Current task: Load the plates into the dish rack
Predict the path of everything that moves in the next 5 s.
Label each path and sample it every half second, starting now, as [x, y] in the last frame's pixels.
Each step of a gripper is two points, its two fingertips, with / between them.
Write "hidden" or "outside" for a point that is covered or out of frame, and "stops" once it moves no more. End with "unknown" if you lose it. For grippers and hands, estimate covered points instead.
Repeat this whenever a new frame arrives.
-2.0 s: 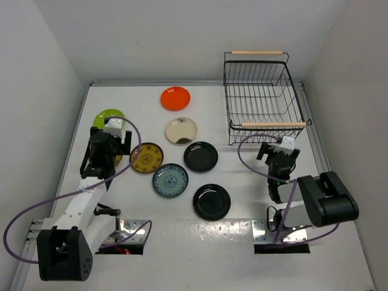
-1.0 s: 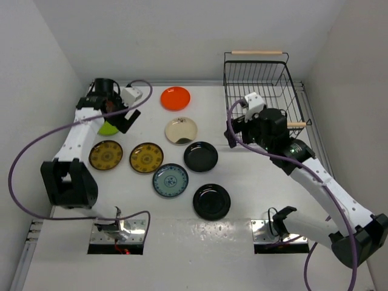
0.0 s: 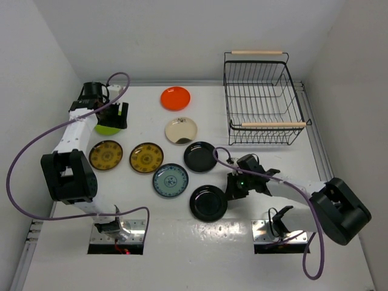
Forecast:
black plate: [209, 203] [200, 161] hidden hidden hidden [284, 116] [284, 116] [284, 116] [284, 116] [284, 116] hidden
yellow patterned plate: [105, 155] [105, 155] [105, 155] [105, 155] [105, 155] [105, 155] [109, 155] [120, 142] [151, 110] [192, 97] [245, 94]
robot's left gripper: [110, 123]/[127, 126] [109, 121]/[125, 124] [102, 120]/[120, 123] [100, 123]/[117, 125] [98, 123]/[116, 126] [87, 139]/[106, 138] [91, 151]/[103, 150] [97, 142]/[97, 142] [152, 99]/[152, 99] [149, 90]/[158, 100] [103, 99]/[122, 104]
robot's right gripper: [224, 200]/[224, 200] [224, 114]/[225, 114] [293, 83]/[293, 83] [298, 100]/[299, 100] [294, 108]/[294, 108] [283, 110]/[299, 104] [272, 101]/[294, 94] [240, 103]/[262, 93] [174, 103]/[189, 94] [182, 105]/[183, 104] [282, 70]/[284, 70]

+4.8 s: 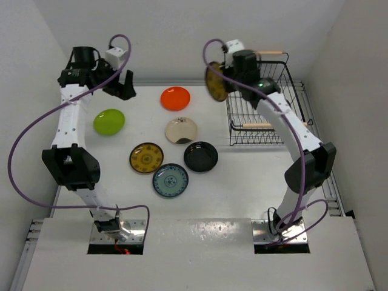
yellow patterned plate: [216, 81] [276, 109] [277, 113] [279, 116] [280, 117] stops
robot's left gripper: [119, 85]/[136, 94] [105, 105]/[124, 110] [105, 111]/[124, 116] stops
robot's right gripper: [225, 81]/[226, 81] [280, 96]/[281, 96] [280, 113]/[281, 112] [279, 118]/[286, 116] [285, 112]/[292, 111] [286, 108]/[294, 107] [293, 103]/[297, 103] [292, 110]/[294, 110] [294, 115]/[295, 115] [295, 118]/[296, 118] [292, 120]/[299, 119]

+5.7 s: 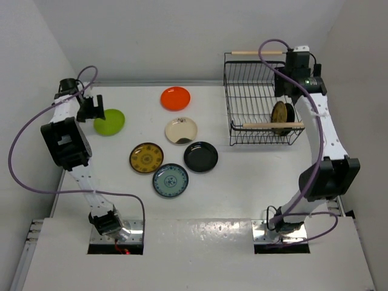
lime green plate: [109, 122] [111, 122] [120, 120] [152, 112] [175, 107] hidden [271, 112] [273, 114] [274, 116] [273, 119] [275, 119]
robot's left gripper: [87, 121]/[106, 118] [98, 122]/[104, 120] [107, 115]/[107, 115] [153, 86]/[153, 86] [157, 96]/[157, 96] [114, 91]/[132, 97] [110, 107]/[128, 112] [110, 110]/[129, 114] [110, 110]/[129, 115] [112, 117]/[130, 122] [113, 120]/[130, 125]
robot's right gripper: [286, 92]/[312, 90] [254, 102]/[279, 96] [222, 108]/[243, 97] [181, 106]/[197, 98] [186, 106]/[187, 106] [253, 72]/[253, 72] [276, 101]/[276, 101] [279, 106]/[280, 106] [282, 108]/[282, 108] [272, 114]/[285, 108] [231, 112]/[237, 110]

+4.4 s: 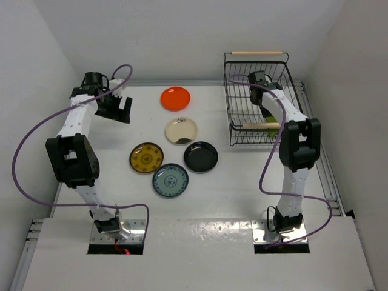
black plate: [201, 156] [201, 156] [201, 156] [201, 156] [201, 157] [214, 125] [238, 80] [264, 104] [269, 116] [268, 119] [269, 119]
robot's left gripper: [112, 116]/[130, 122] [112, 119]/[130, 124] [120, 124]/[137, 130] [122, 123]/[138, 130] [121, 123]/[138, 130] [122, 123]/[139, 131] [119, 119]/[137, 126] [117, 120]/[135, 127] stops
robot's right gripper: [275, 114]/[283, 111] [243, 99]/[263, 96] [211, 165]/[225, 164] [211, 161]/[221, 165] [214, 161]/[216, 162] [217, 159]/[217, 159] [254, 74]/[255, 74] [279, 94]/[279, 94] [277, 109]/[277, 109] [270, 112]/[279, 108] [225, 107]/[240, 103]

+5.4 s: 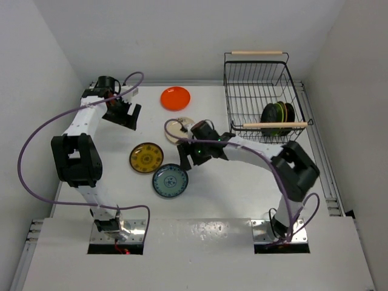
blue patterned plate: [170, 181] [174, 179] [178, 178] hidden [263, 119] stops
robot's left gripper: [118, 122]/[135, 129] [118, 122]/[136, 129] [118, 122]/[136, 129] [118, 122]/[136, 129] [118, 122]/[135, 129] [119, 128]/[136, 135] [121, 138]/[136, 145] stops
robot's right gripper: [181, 168]/[194, 161] [182, 178]/[182, 178] [194, 124]/[194, 124] [272, 80]/[272, 80] [271, 108]/[271, 108] [262, 115]/[273, 111] [215, 99]/[224, 97] [189, 132]/[205, 132] [191, 132]/[192, 132] [201, 89]/[202, 89] [275, 80]/[275, 80]

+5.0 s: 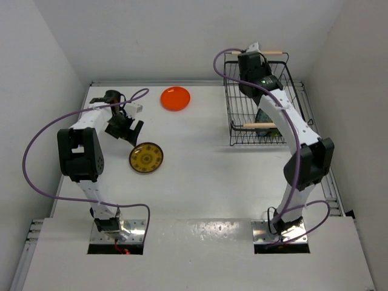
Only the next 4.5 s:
yellow patterned plate: [146, 158] [146, 158] [146, 158] [146, 158] [146, 158] [145, 159] [156, 134] [198, 98] [253, 107] [253, 118]
robot's left gripper: [119, 138]/[135, 145] [119, 138]/[135, 145] [121, 138]/[136, 146] [123, 148]/[137, 155] [118, 140]/[134, 146] [116, 138]/[133, 145] [115, 138]/[132, 144] [111, 127]/[129, 133] stops
robot's right gripper: [275, 80]/[275, 80] [266, 106]/[267, 106] [259, 111]/[264, 108] [235, 96]/[257, 90] [158, 144]/[172, 141] [158, 157]/[161, 157] [161, 153]/[161, 153] [250, 56]/[251, 56] [261, 99]/[261, 99] [258, 110]/[258, 110]

